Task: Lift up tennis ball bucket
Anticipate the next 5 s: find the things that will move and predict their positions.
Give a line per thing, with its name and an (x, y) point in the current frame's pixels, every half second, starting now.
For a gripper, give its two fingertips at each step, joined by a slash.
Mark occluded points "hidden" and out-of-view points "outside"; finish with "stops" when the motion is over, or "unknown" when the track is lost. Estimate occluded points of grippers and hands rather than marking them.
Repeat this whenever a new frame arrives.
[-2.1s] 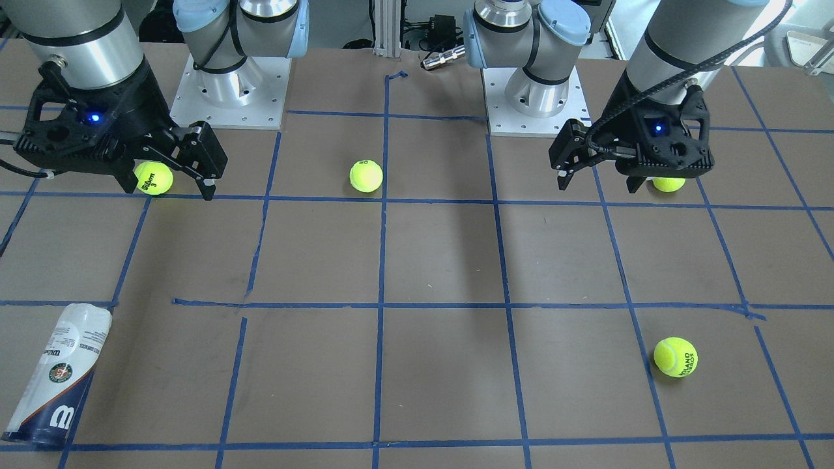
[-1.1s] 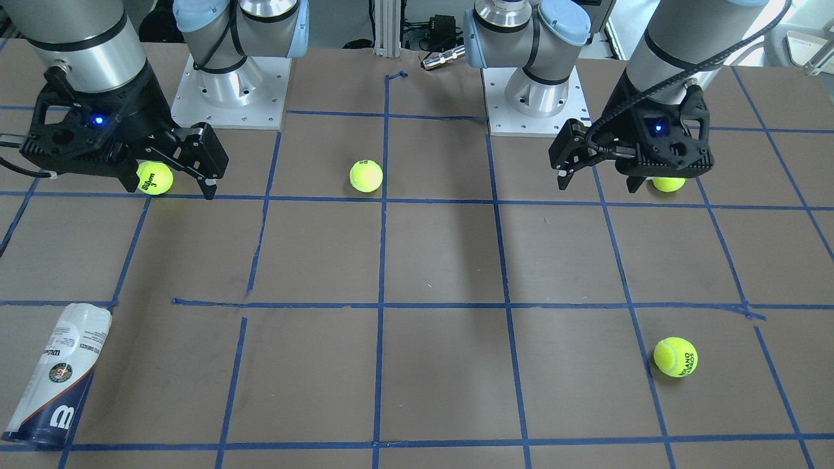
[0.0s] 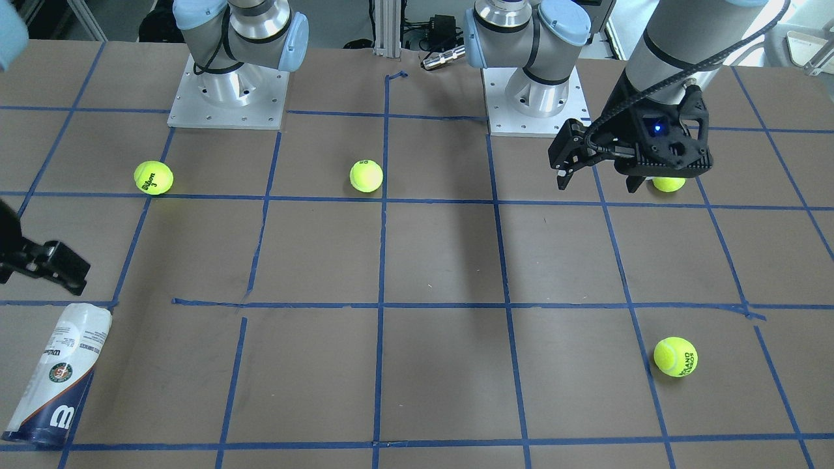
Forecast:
white and blue tennis ball can: (60, 373) (61, 373) (62, 373) (63, 373) (63, 373) (63, 372) (64, 372) (65, 371) (76, 374) (91, 378) (106, 382)
robot's left gripper: (625, 188)/(562, 186) (627, 188)/(563, 186) (626, 188)/(563, 186) (625, 188)/(562, 186) (625, 188)/(562, 186) (626, 188)/(563, 186) (627, 188)/(564, 186) (629, 188)/(566, 186) (631, 188)/(567, 186) (655, 191)/(592, 191) (671, 189)/(609, 190)
robot's right gripper: (79, 289)/(11, 278) (77, 367)/(20, 356) (84, 386)/(28, 377) (91, 385)/(37, 376) (95, 380)/(41, 375) (99, 378)/(45, 374) (101, 378)/(49, 374) (102, 378)/(54, 374) (99, 377)/(54, 375) (89, 378)/(58, 378) (130, 381)/(96, 389)

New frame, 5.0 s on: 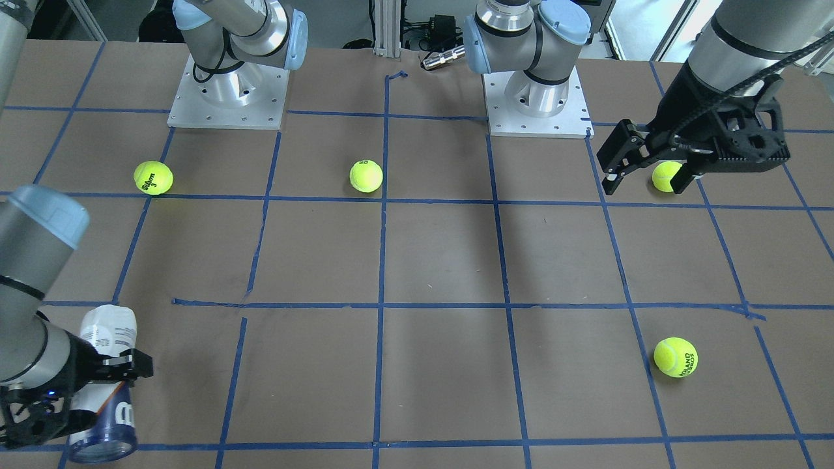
white and blue tennis ball can: (106, 382) (226, 376) (339, 357) (400, 335) (446, 312) (463, 305) (458, 311) (462, 316) stops
robot's left gripper: (671, 189)/(609, 190) (723, 183)/(662, 187) (726, 183)/(667, 186) (725, 186)/(667, 189) (720, 186)/(662, 190) (717, 187)/(659, 190) (717, 187)/(659, 190) (714, 188)/(657, 190) (714, 188)/(656, 190) (711, 189)/(654, 191) (701, 202)/(646, 202)
robot's right gripper: (130, 381)/(96, 389) (241, 369)/(211, 390) (353, 350)/(335, 380) (428, 325)/(422, 354) (464, 302)/(467, 330) (468, 293)/(473, 321) (460, 298)/(463, 332) (459, 300)/(460, 337) (459, 296)/(460, 338) (461, 294)/(460, 338) (422, 282)/(409, 331)

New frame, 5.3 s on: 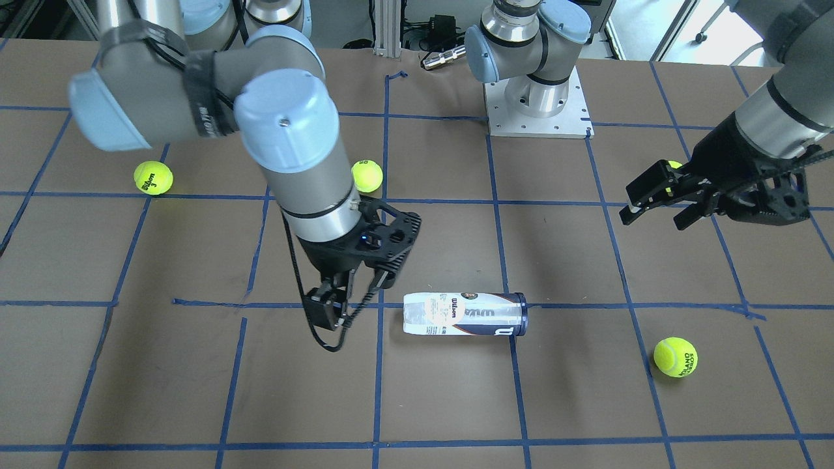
white and blue tennis ball can: (464, 314) (464, 314) (464, 314) (464, 314) (464, 314) (464, 314) (464, 314) (465, 316) (468, 319) (480, 324) (495, 331)
robot's left gripper: (674, 225)/(624, 220) (614, 281)/(575, 273) (578, 300)/(545, 292) (557, 310)/(528, 300) (535, 314)/(506, 304) (524, 311)/(496, 300) (517, 311)/(491, 300) (504, 310)/(496, 307) (510, 315)/(504, 314) (503, 323)/(503, 323) (502, 320)/(502, 320)
robot's right gripper: (377, 267)/(351, 320) (286, 230)/(241, 281) (262, 199)/(207, 244) (245, 172)/(180, 202) (247, 172)/(175, 186) (247, 169)/(176, 178) (245, 168)/(173, 175) (242, 167)/(171, 169) stops

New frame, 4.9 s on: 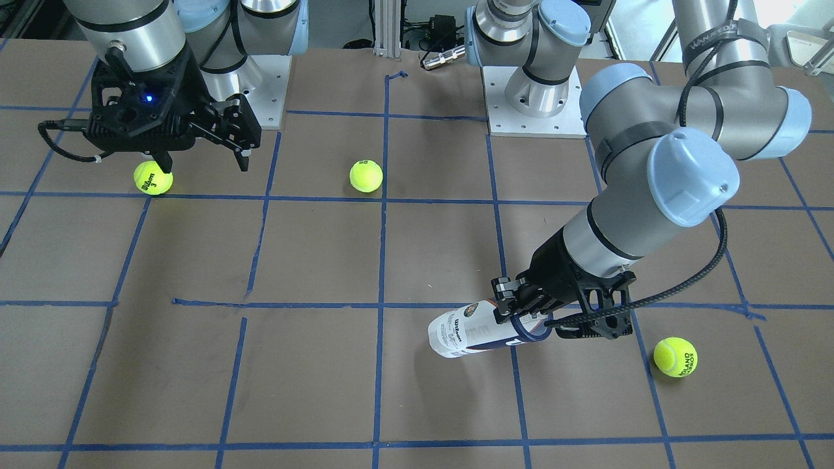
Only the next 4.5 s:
white and blue tennis ball can: (489, 327) (504, 340) (508, 350) (504, 358) (500, 365) stops
robot's left gripper: (499, 318)/(499, 318) (508, 328)/(508, 328) (497, 336)/(497, 336) (480, 352)/(480, 352) (482, 343)/(450, 343) (504, 316)/(440, 316) (561, 283)/(493, 284) (629, 235)/(562, 237) (633, 203)/(570, 206) (631, 199)/(569, 202)

